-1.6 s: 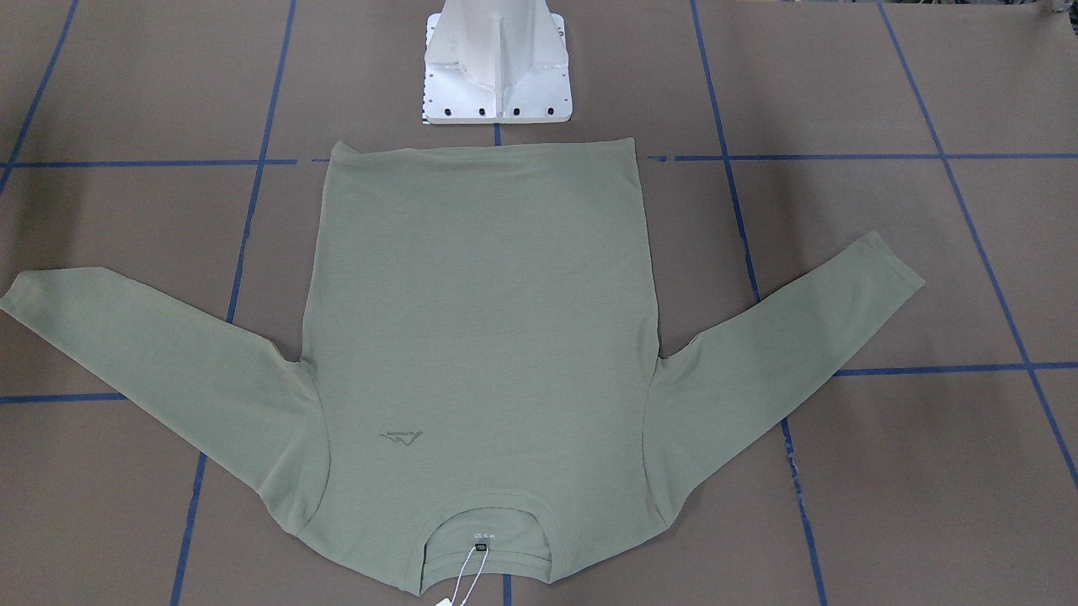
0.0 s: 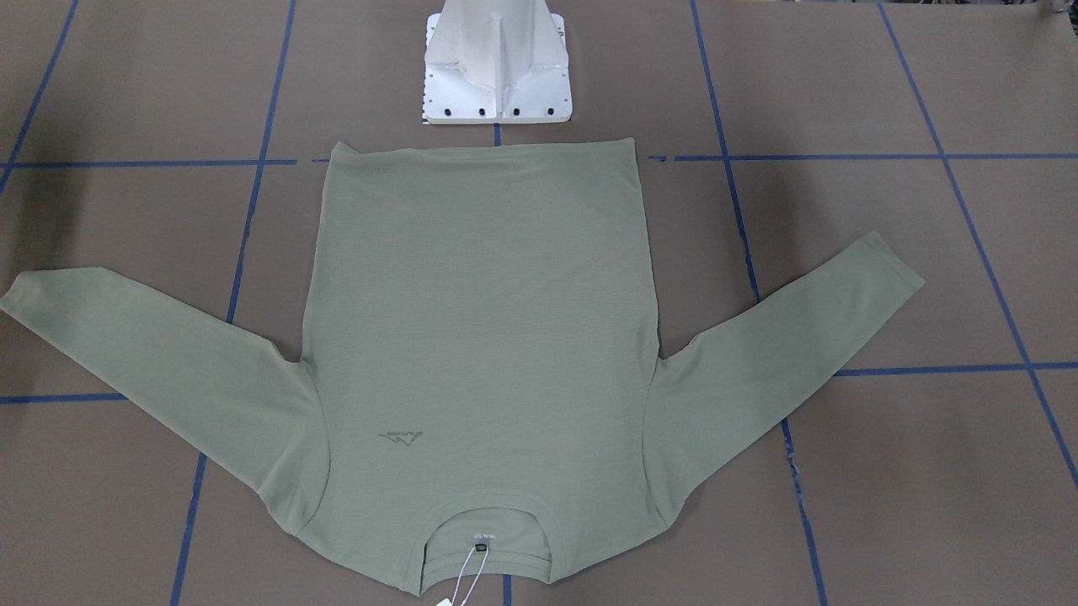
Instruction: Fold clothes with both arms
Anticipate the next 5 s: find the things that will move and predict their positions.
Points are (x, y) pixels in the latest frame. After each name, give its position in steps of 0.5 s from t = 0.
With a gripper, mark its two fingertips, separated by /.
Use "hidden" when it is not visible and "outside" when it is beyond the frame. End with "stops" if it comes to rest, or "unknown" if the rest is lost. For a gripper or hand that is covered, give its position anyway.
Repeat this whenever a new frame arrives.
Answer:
green long-sleeved shirt: (473, 364) (473, 364) (473, 364) (473, 364) (474, 364) (475, 364) (485, 364) (497, 365) (515, 364) (526, 363) (527, 362)
robot's right gripper: outside (15, 278)/outside (44, 281)/outside (50, 285)/outside (47, 290)/(20, 295) (50, 293)/(43, 295) (58, 295)/(54, 296) (142, 352)/(138, 353) (342, 367)/(338, 368) (558, 309)/(554, 310) (587, 306)/(584, 307)

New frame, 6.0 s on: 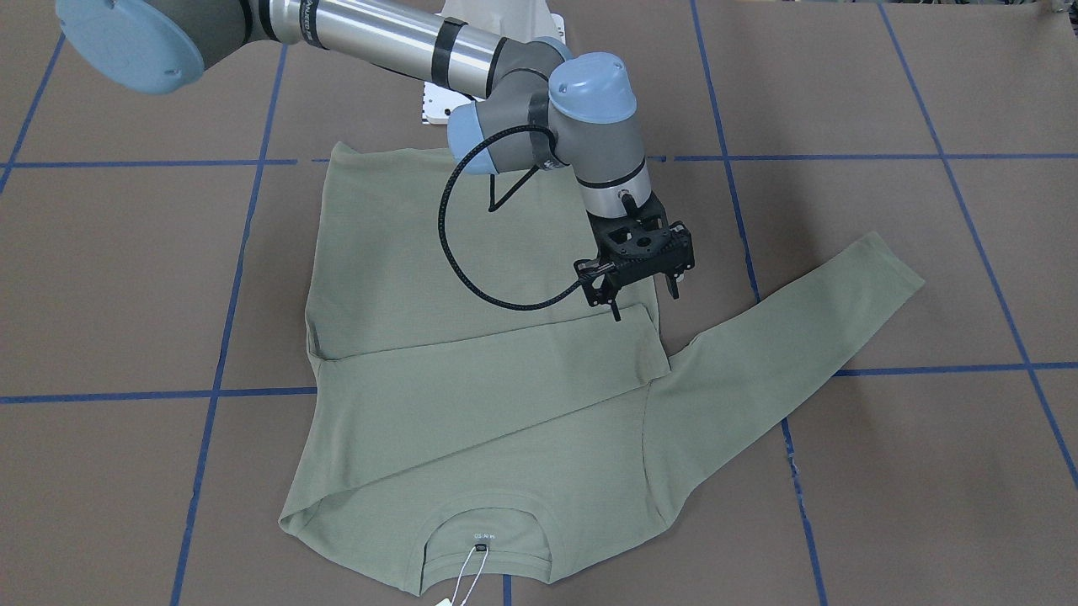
robot's left gripper: outside outside/(1070, 312) (1019, 293)/(969, 286) (925, 248)/(881, 250) (913, 250)/(868, 261) (920, 258)/(875, 270) (921, 262)/(876, 276) (915, 266)/(877, 278) (897, 273)/(886, 276) (879, 267)/(878, 268) (833, 298)/(832, 298)
robot's right gripper: (671, 299)/(625, 317) (643, 295)/(580, 310) (517, 301)/(449, 304) (361, 288)/(292, 292) (267, 283)/(196, 291) (244, 283)/(172, 291) (242, 282)/(170, 291) (243, 279)/(171, 288) (244, 279)/(172, 288) (233, 278)/(160, 287) (183, 260)/(110, 265)

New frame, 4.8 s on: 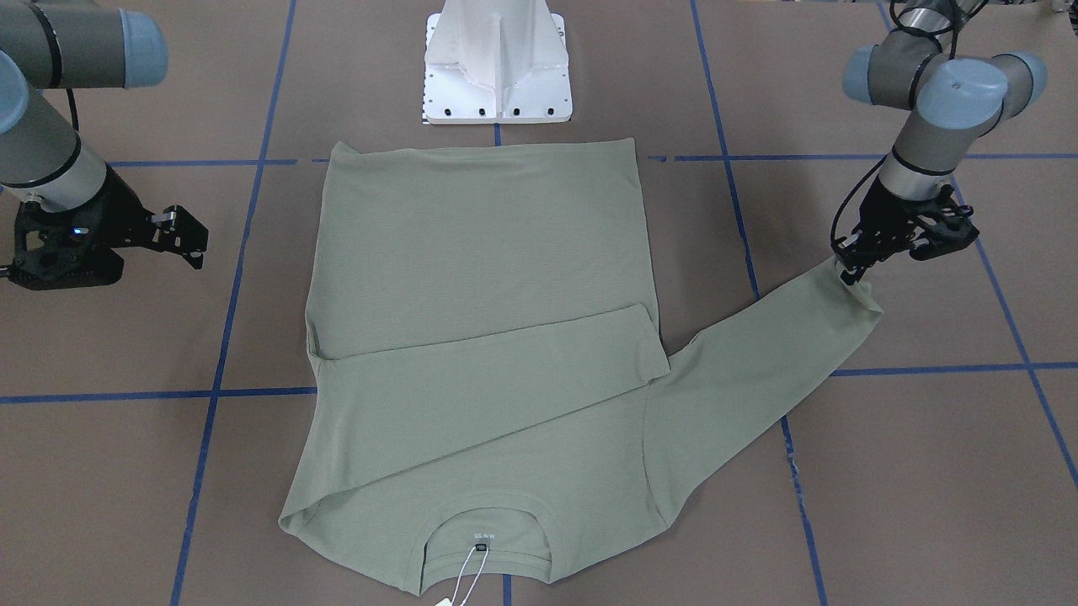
green long-sleeved shirt: (522, 364) (508, 368) (496, 369) (487, 367) stops
robot's left gripper: (850, 280)/(849, 281) (788, 336)/(787, 337) (658, 367)/(656, 368) (441, 295)/(438, 295) (390, 300)/(388, 300) (352, 285)/(348, 286) (381, 285)/(329, 293) (441, 288)/(375, 293) (581, 253)/(518, 249) (638, 230)/(576, 223) (646, 228)/(585, 221)
robot's right gripper: (202, 265)/(129, 272) (125, 255)/(50, 258) (57, 251)/outside (52, 255)/outside (52, 257)/outside (56, 264)/outside (64, 272)/outside (88, 260)/(13, 264) (209, 219)/(142, 219) (289, 189)/(234, 188) (341, 169)/(289, 169)

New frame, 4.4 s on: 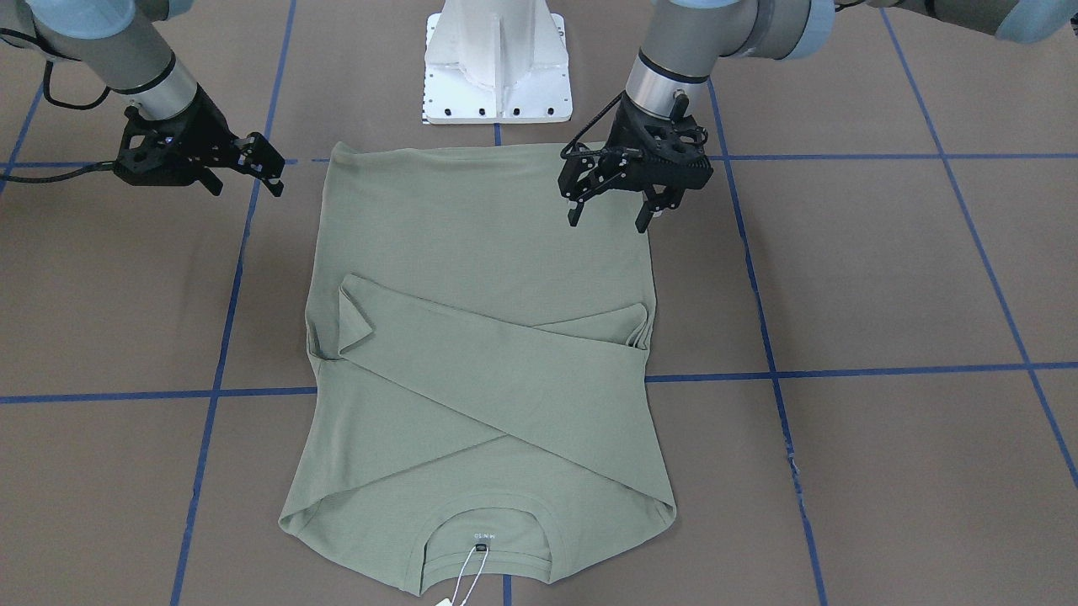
robot's left gripper: (635, 231)/(573, 224) (646, 228)/(584, 221) (646, 227)/(585, 220) (646, 226)/(584, 220) (646, 227)/(585, 220) (646, 227)/(585, 221) (646, 227)/(585, 221) (646, 228)/(585, 222) (653, 226)/(594, 222) (646, 184)/(596, 186) (640, 147)/(596, 155)
robot's right gripper: (280, 194)/(224, 194) (335, 171)/(283, 170) (362, 164)/(311, 165) (363, 162)/(317, 163) (356, 165)/(326, 165) (357, 163)/(321, 163) (357, 161)/(324, 161) (344, 160)/(340, 160) (350, 156)/(348, 156) stops

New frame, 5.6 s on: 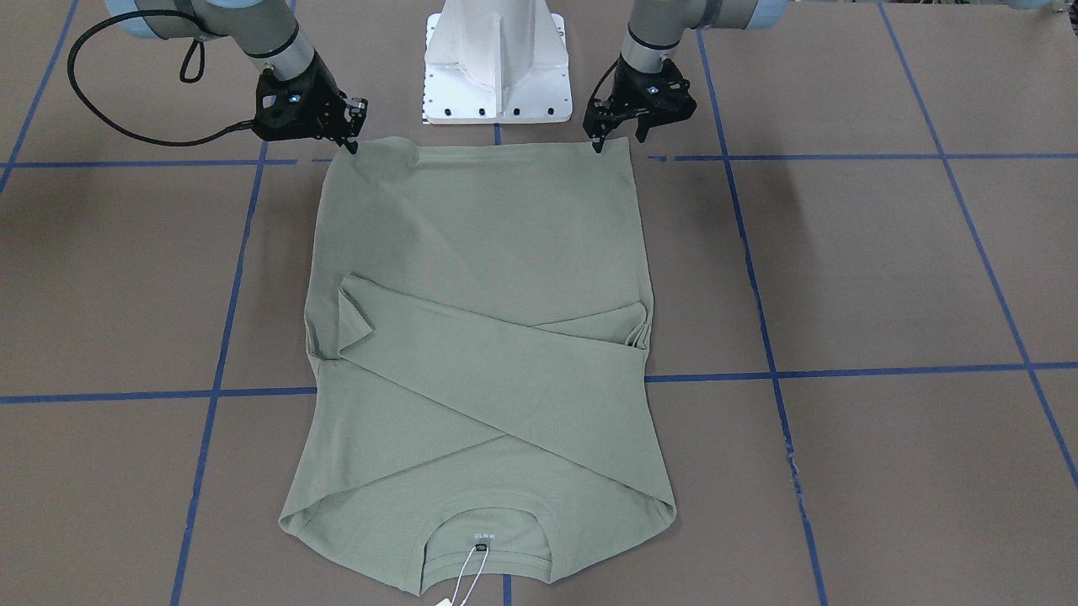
green long-sleeved shirt: (483, 367) (483, 367) (483, 367) (483, 367) (483, 350) (483, 329) (484, 301) (486, 298) (487, 330) (489, 359) (490, 371)
robot's left gripper: (636, 142)/(596, 150) (638, 148)/(602, 156) (630, 152)/(609, 157) (619, 154)/(618, 154) (621, 140)/(620, 140) (628, 107)/(627, 107) (621, 67)/(619, 67) (624, 74)/(623, 74) (654, 120)/(653, 121) (670, 202)/(668, 203) (690, 290)/(688, 291)
robot's right gripper: (355, 152)/(352, 153) (355, 153)/(352, 153) (355, 153)/(352, 153) (355, 151)/(352, 152) (352, 143)/(349, 143) (337, 117)/(334, 118) (333, 75)/(331, 75) (327, 89)/(324, 90) (316, 164)/(313, 165) (317, 271)/(314, 270) (304, 369)/(301, 368)

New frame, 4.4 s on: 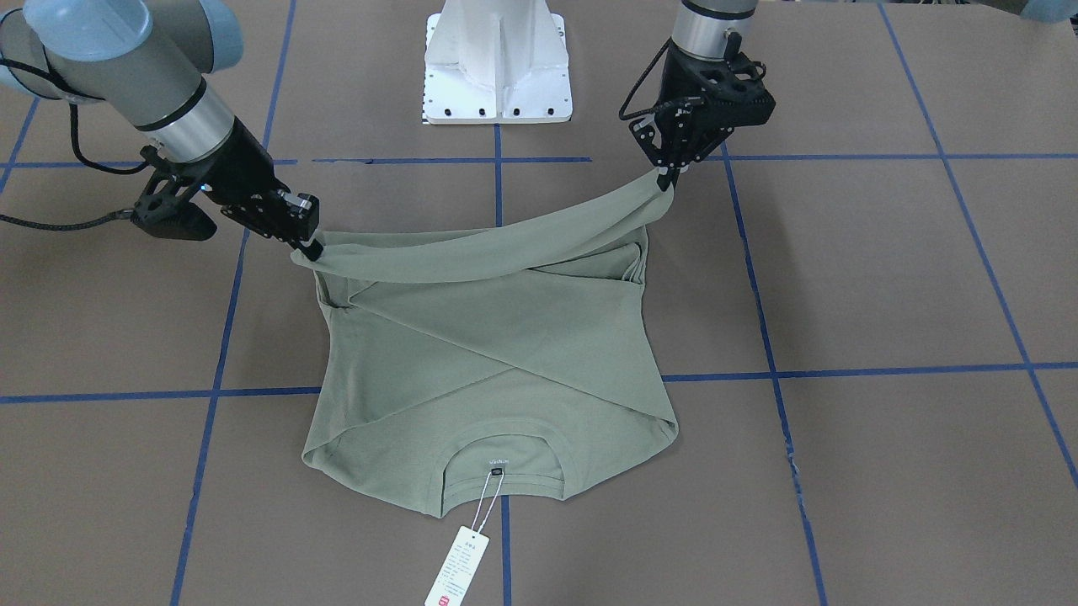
green long-sleeved shirt: (488, 357) (490, 369) (490, 375) stops
robot's left gripper: (665, 188)/(664, 188) (690, 277)/(688, 277) (696, 352)/(694, 352) (695, 402)/(694, 402) (690, 412)/(689, 413) (691, 416)/(689, 416) (690, 417)/(689, 417) (698, 412)/(671, 419) (716, 400)/(658, 414) (709, 384)/(649, 396) (706, 378)/(646, 389)
robot's right gripper: (318, 253)/(315, 253) (304, 353)/(301, 352) (322, 431)/(318, 429) (319, 441)/(316, 440) (307, 450)/(304, 448) (314, 449)/(311, 447) (323, 444)/(320, 443) (327, 446)/(312, 442) (339, 435)/(282, 422) (333, 324)/(278, 320) (335, 288)/(283, 285)

